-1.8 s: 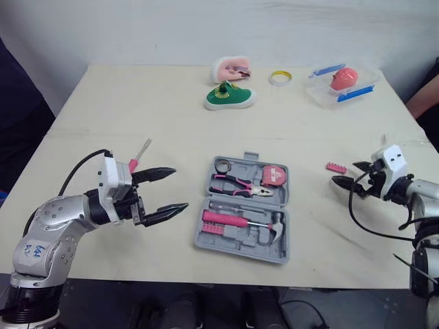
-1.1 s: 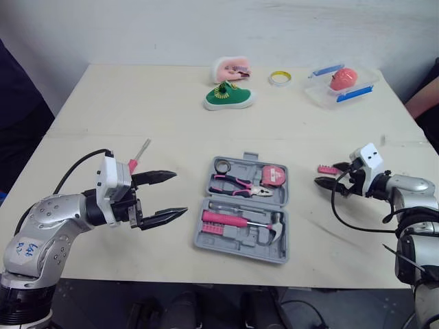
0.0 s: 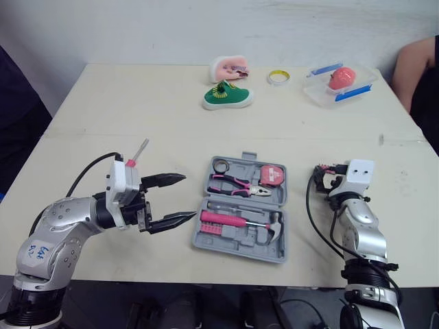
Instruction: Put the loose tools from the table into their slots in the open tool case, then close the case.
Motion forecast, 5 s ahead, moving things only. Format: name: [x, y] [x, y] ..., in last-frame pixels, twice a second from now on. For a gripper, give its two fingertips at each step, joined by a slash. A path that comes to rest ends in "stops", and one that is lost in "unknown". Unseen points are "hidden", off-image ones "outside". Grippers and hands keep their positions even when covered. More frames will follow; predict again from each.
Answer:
pink screwdriver bit holder: [328, 169] [329, 169] [332, 169] [332, 178] [319, 206] [318, 213] [316, 221] [318, 223] [322, 225] stops
left gripper: [186, 177]/[197, 212] [189, 179]/[199, 215] [191, 180]/[200, 215] [195, 179]/[204, 215] [198, 182]/[207, 219] [198, 184]/[205, 222] [197, 187]/[203, 225] [201, 190]/[206, 228] [204, 189]/[209, 229] stops
right gripper: [332, 166]/[316, 168] [327, 162]/[311, 165] [328, 162]/[318, 165] [327, 174]/[316, 173] [317, 201]/[306, 203] [323, 200]/[312, 214] [329, 200]/[318, 226] [321, 196]/[322, 228] [314, 209]/[318, 240] [320, 212]/[322, 239] [322, 220]/[322, 236]

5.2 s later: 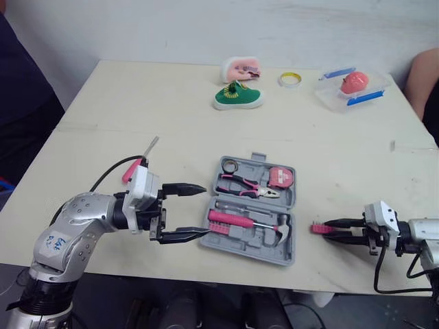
pink screwdriver bit holder: [322, 228] [289, 226] [264, 234] [255, 235] [252, 235] stops
left gripper: [207, 190]/[211, 230] [207, 188]/[210, 229] [208, 194]/[208, 236] [207, 200]/[208, 242] [206, 203]/[208, 245] [205, 205]/[207, 246] [205, 203]/[208, 244] [201, 203]/[203, 243] [193, 212]/[194, 251] [184, 202]/[189, 238] [117, 184]/[138, 209]
right gripper: [323, 223]/[322, 235] [291, 220]/[289, 233] [267, 228]/[265, 240] [260, 230]/[258, 241] [256, 229]/[254, 240] [260, 224]/[255, 242] [265, 212]/[260, 238] [260, 210]/[258, 230] [259, 229]/[259, 233] [265, 225]/[264, 231] [325, 201]/[315, 220]

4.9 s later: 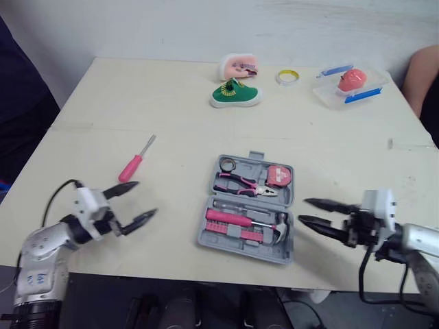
pink-handled screwdriver: [135, 161] [135, 161] [132, 163] [131, 163] [133, 162] [152, 157] [194, 177] [241, 240] [246, 238] [244, 243] [247, 242]
left gripper: [139, 182]/[157, 210] [29, 192]/[62, 204] [51, 176]/[83, 188] [102, 165]/[128, 174] [124, 164]/[141, 170] [143, 160]/[151, 167] [178, 177]/[184, 189] [221, 234]/[224, 246] [228, 232]/[230, 243] [226, 231]/[228, 252] [238, 223]/[235, 258]
right gripper: [303, 199]/[298, 217] [410, 206]/[385, 231] [403, 206]/[377, 229] [338, 187]/[319, 221] [311, 184]/[296, 223] [304, 189]/[291, 229] [307, 201]/[298, 243] [311, 224]/[309, 268] [315, 239]/[314, 284] [316, 240]/[315, 284] [314, 236]/[312, 280]

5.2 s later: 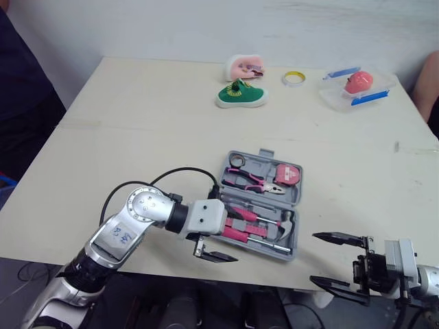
pink screwdriver bit holder: [257, 231] [257, 231] [257, 231] [257, 232] [257, 233] [257, 233] [257, 232] [253, 230] [244, 227] [239, 225] [238, 226]
pink-handled screwdriver: [250, 240] [249, 240] [249, 239] [249, 241] [248, 242] [248, 242] [246, 241] [243, 238] [235, 237] [230, 236] [230, 236]
grey plastic tool case: [257, 205] [257, 205] [257, 205] [257, 207] [257, 208] [257, 208] [256, 206] [251, 204] [237, 201] [233, 200] [233, 200]
left gripper: [246, 219]/[239, 260] [245, 226]/[241, 246] [244, 231]/[243, 235] [245, 232]/[244, 236] [244, 228]/[243, 231] [228, 205]/[228, 208] [214, 186]/[215, 188] [217, 187]/[218, 190] [203, 192]/[204, 195] [199, 191]/[199, 193] [167, 188]/[172, 194]
right gripper: [312, 234]/[309, 278] [311, 230]/[307, 273] [310, 226]/[305, 267] [309, 224]/[302, 263] [315, 217]/[303, 250] [315, 215]/[307, 232] [307, 214]/[306, 218] [293, 203]/[291, 205] [273, 194]/[272, 197] [268, 193]/[267, 196] [297, 199]/[292, 207]

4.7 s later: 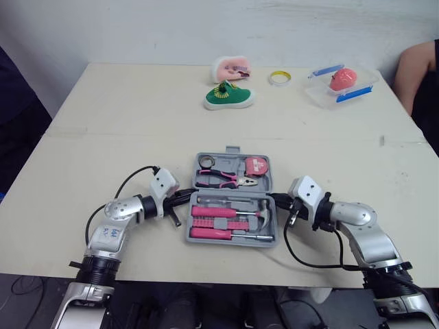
pink screwdriver bit holder: [238, 225] [239, 226] [239, 226] [239, 226] [239, 226] [239, 226] [240, 220] [241, 212] [241, 211] hidden hidden
pink-handled screwdriver: [229, 235] [230, 236] [230, 236] [230, 236] [230, 236] [230, 236] [230, 229] [232, 220] [233, 220] hidden hidden
grey plastic tool case: [233, 199] [234, 200] [234, 200] [234, 200] [234, 200] [234, 200] [236, 191] [238, 183] [239, 193] [240, 203] [240, 205]
left gripper: [198, 189]/[199, 192] [146, 188]/[154, 195] [132, 162]/[156, 176] [176, 159]/[198, 170] [182, 164]/[204, 173] [195, 170]/[207, 173] [202, 165]/[207, 167] [199, 158]/[202, 162] [184, 161]/[196, 175] [140, 165]/[159, 183] [154, 159]/[166, 172]
right gripper: [268, 193]/[267, 196] [317, 203]/[309, 214] [335, 186]/[310, 205] [297, 176]/[274, 183] [288, 179]/[267, 183] [278, 178]/[267, 182] [274, 172]/[269, 175] [277, 165]/[272, 167] [287, 170]/[273, 181] [326, 193]/[304, 217] [313, 219]/[298, 237]

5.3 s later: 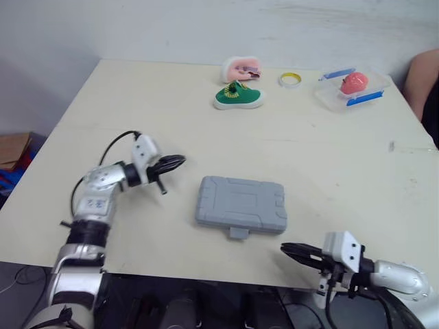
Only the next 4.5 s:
grey plastic tool case: [241, 205] [243, 204] [240, 200] [241, 198] [243, 198] [245, 199] [242, 199] [235, 199] stops
left gripper: [185, 157]/[186, 160] [210, 170]/[210, 173] [203, 192]/[203, 196] [199, 199]/[199, 201] [222, 195]/[222, 198] [253, 191]/[253, 194] [261, 189]/[261, 192] [254, 189]/[254, 192] [250, 188]/[250, 192] [235, 182]/[235, 185]
right gripper: [281, 244]/[281, 248] [269, 235]/[268, 238] [267, 209]/[266, 212] [272, 195]/[271, 198] [275, 200]/[274, 203] [276, 209]/[275, 212] [271, 210]/[270, 213] [261, 206]/[260, 210] [257, 204]/[256, 207] [286, 207]/[286, 210]

